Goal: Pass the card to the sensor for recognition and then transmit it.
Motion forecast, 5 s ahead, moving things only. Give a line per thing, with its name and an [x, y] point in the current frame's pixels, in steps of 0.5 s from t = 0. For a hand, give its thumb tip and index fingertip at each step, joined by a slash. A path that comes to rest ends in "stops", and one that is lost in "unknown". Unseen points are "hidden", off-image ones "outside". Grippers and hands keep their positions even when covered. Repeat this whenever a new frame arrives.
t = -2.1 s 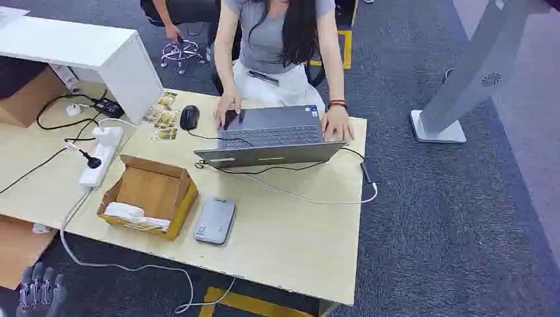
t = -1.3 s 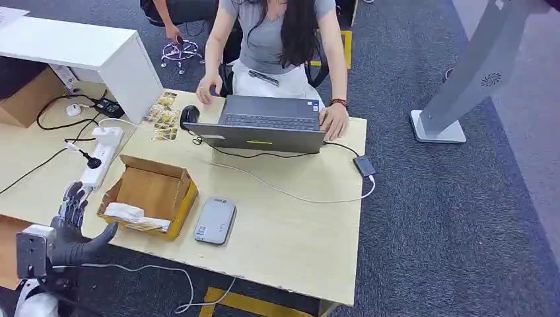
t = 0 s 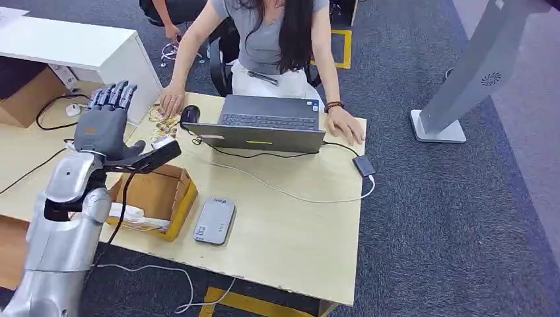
small printed card: [165, 102] [151, 102] [137, 102] hidden hidden [178, 151] [193, 165] [216, 188] [220, 207] [216, 215] [210, 218]
robot hand: [143, 143]/[135, 85] [140, 138]/[135, 85] [137, 133]/[135, 84] [137, 128]/[136, 95] [137, 123]/[136, 110] [160, 143]/[160, 129] [191, 168]/[192, 155] [215, 192]/[217, 178] [219, 208]/[221, 194] [215, 215]/[220, 202] [210, 219]/[213, 205]
human hand on the left: [178, 111]/[169, 117] [162, 104]/[154, 113] [146, 96]/[139, 109] [156, 94]/[150, 105] [176, 96]/[171, 106] [187, 103]/[175, 115] [196, 109]/[182, 119] [199, 116]/[188, 121] stops
human hand on the right: [334, 135]/[352, 143] [334, 134]/[351, 143] [334, 134]/[351, 143] [334, 134]/[351, 144] [334, 134]/[351, 143] [335, 134]/[351, 143] [334, 134]/[351, 142] [333, 133]/[349, 142] [333, 133]/[349, 141] [288, 3]/[292, 0] outside

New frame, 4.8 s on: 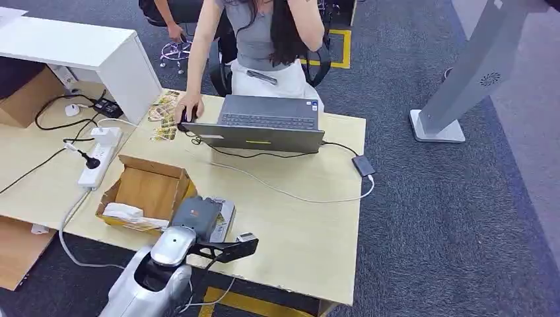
small printed card: [214, 219] [204, 217] [192, 173] [163, 115] [145, 102] [140, 95] [146, 95] hidden hidden [171, 102] [169, 102]
robot hand: [213, 219]/[219, 205] [204, 218]/[206, 205] [192, 175]/[193, 161] [161, 119]/[162, 108] [142, 105]/[142, 91] [135, 99]/[134, 85] [140, 102]/[139, 70] [160, 146]/[159, 98] [184, 213]/[184, 158] [184, 249]/[185, 190] [135, 255]/[131, 196]
human hand on the left: [199, 116]/[188, 121] [200, 116]/[189, 121] [200, 116]/[190, 121] [200, 116]/[188, 119] [166, 91]/[173, 109] [148, 90]/[148, 100] [149, 91]/[143, 97] outside outside [186, 97]/[177, 104] [195, 107]/[182, 111]
human hand on the right: outside outside outside outside [317, 31]/[323, 33] [321, 53]/[328, 58] [323, 61]/[330, 68] stops

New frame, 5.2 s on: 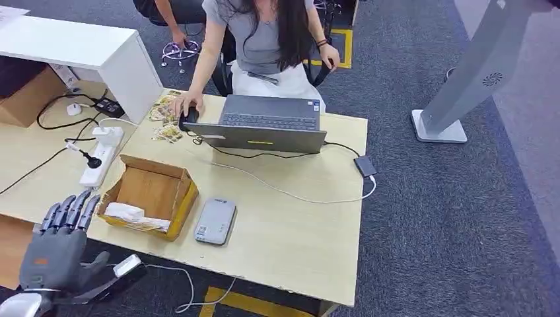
robot hand: [107, 254]/[98, 196] [100, 257]/[90, 200] [108, 252]/[99, 197] [139, 235]/[134, 182] [159, 228]/[157, 176] [164, 235]/[164, 184] [171, 246]/[174, 192] [164, 250]/[169, 195] [148, 250]/[151, 195] [135, 250]/[135, 195] [132, 248]/[130, 194]
human hand on the left: [201, 113]/[185, 116] [201, 114]/[185, 116] [200, 114]/[184, 117] [199, 114]/[183, 117] [198, 115]/[182, 117] [198, 115]/[182, 117] [199, 114]/[182, 117] [182, 140]/[162, 143] [170, 161]/[154, 166] [167, 163]/[155, 168] [165, 163]/[154, 167]

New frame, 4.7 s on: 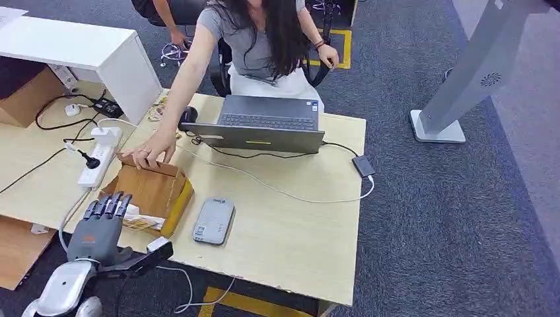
small printed card: [137, 224] [137, 224] [136, 223] [137, 223] [137, 223] [142, 222] [144, 221] [142, 211] [153, 183] [158, 124] [149, 84]
robot hand: [130, 250]/[130, 195] [132, 248]/[131, 193] [135, 244]/[132, 190] [138, 237]/[132, 183] [139, 238]/[134, 185] [140, 230]/[136, 200] [140, 224]/[137, 210] [137, 215]/[136, 198] [146, 185]/[145, 169] [151, 125]/[150, 108] [142, 86]/[141, 66]
human hand on the left: [165, 163]/[154, 167] [164, 163]/[154, 167] [164, 163]/[153, 167] [165, 158]/[154, 163] [170, 138]/[157, 142] [172, 118]/[160, 123] [172, 110]/[162, 117] [173, 109]/[165, 117] [168, 105]/[158, 114] [164, 118]/[155, 135] [156, 90]/[150, 102]
background person's hand: [188, 42]/[184, 50] [188, 42]/[184, 50] [188, 42]/[184, 50] [188, 42]/[184, 50] [188, 42]/[184, 50] [188, 42]/[183, 50] [187, 42]/[183, 49] [186, 40]/[182, 47] [169, 42]/[164, 49] [160, 44]/[155, 51] [164, 41]/[160, 48]

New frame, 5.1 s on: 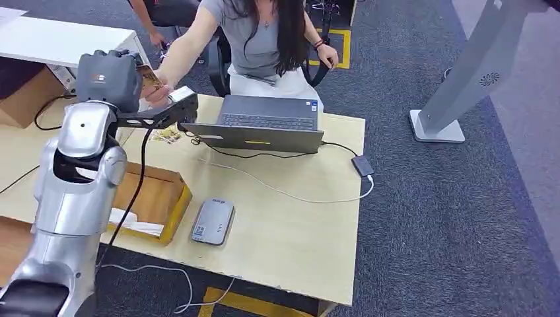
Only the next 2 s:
small printed card: [147, 77] [156, 93] [163, 106] stops
robot hand: [140, 80]/[139, 60] [147, 105]/[145, 61] [153, 124]/[150, 63] outside outside
human hand on the left: [154, 82]/[149, 93] [160, 94]/[153, 100] [171, 102]/[161, 106] [199, 94]/[190, 105] [227, 87]/[218, 103]
human hand on the right: [322, 61]/[330, 68] [322, 61]/[329, 68] [320, 65]/[328, 72] [313, 81]/[321, 90] [307, 98]/[315, 108]
background person's hand: [165, 40]/[161, 47] [171, 41]/[167, 48] [176, 41]/[172, 48] stops

